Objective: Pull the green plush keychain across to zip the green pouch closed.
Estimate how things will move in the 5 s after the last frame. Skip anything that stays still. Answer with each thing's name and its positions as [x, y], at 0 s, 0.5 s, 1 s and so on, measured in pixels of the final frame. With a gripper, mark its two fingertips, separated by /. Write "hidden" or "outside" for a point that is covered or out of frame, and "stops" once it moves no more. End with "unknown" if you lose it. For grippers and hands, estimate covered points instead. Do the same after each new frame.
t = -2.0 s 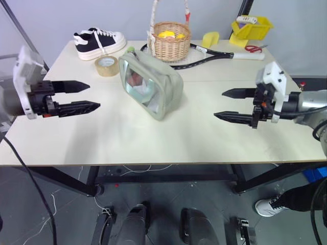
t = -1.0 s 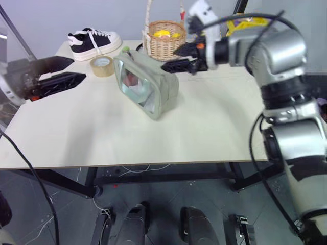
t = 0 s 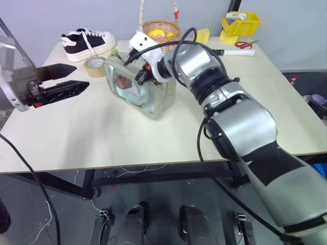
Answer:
green zippered pouch with clear window: [140, 85] [141, 103] [150, 116] [152, 116] [153, 116] [152, 116] [151, 116] [149, 117] [150, 116] [152, 117] [153, 117]
green plush ring keychain: [114, 55] [101, 84] [103, 107] [106, 107] [107, 106] [107, 105] [118, 100] [146, 97] [146, 96] [147, 97] [149, 96]
left gripper: [77, 68]/[90, 83] [78, 68]/[91, 83] [83, 69]/[95, 85] [87, 79]/[98, 94] [89, 102]/[99, 115] [105, 106]/[107, 111] [115, 98]/[118, 104] [132, 88]/[139, 100] [100, 96]/[109, 107] [113, 113]/[118, 119] [115, 112]/[119, 117]
right gripper: [124, 65]/[137, 83] [154, 78]/[153, 85] [167, 98]/[167, 109] [189, 88]/[187, 112] [193, 105]/[188, 113] [191, 106]/[187, 114] [190, 106]/[186, 114] [188, 106]/[184, 113] [189, 106]/[184, 113] [189, 101]/[185, 113] [183, 83]/[181, 109]

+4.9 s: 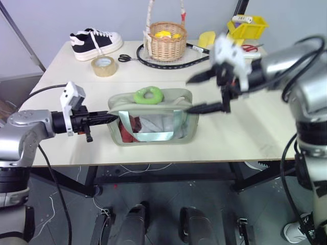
green zippered pouch with clear window: [153, 117] [154, 117] [156, 117] [156, 116] [157, 116] [155, 115] [154, 115] [155, 116] [156, 117] [157, 119] [158, 121]
green plush ring keychain: [148, 96] [151, 96] [154, 96] [156, 94] [159, 92] [159, 96] [158, 116] [159, 117] [160, 119] [162, 121] [164, 122]
right gripper: [186, 83]/[184, 111] [170, 86]/[169, 102] [154, 89]/[155, 94] [155, 88]/[155, 91] [161, 87]/[161, 91] [169, 85]/[165, 98] [162, 82]/[158, 99] [166, 83]/[167, 100] [166, 104]/[168, 110] [161, 113]/[164, 117] [160, 117]/[164, 121]

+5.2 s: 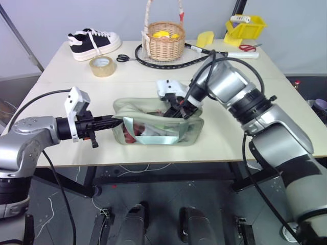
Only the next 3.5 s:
green plush ring keychain: [164, 122] [166, 113] [168, 101] [178, 92] [200, 111] [216, 126] [210, 132] [206, 137]
right gripper: [161, 117]/[165, 121] [166, 106]/[168, 110] [172, 92]/[172, 97] [184, 81]/[183, 86] [203, 106]/[203, 111] [215, 126]/[215, 131] [219, 108]/[215, 122] [222, 93]/[215, 114]

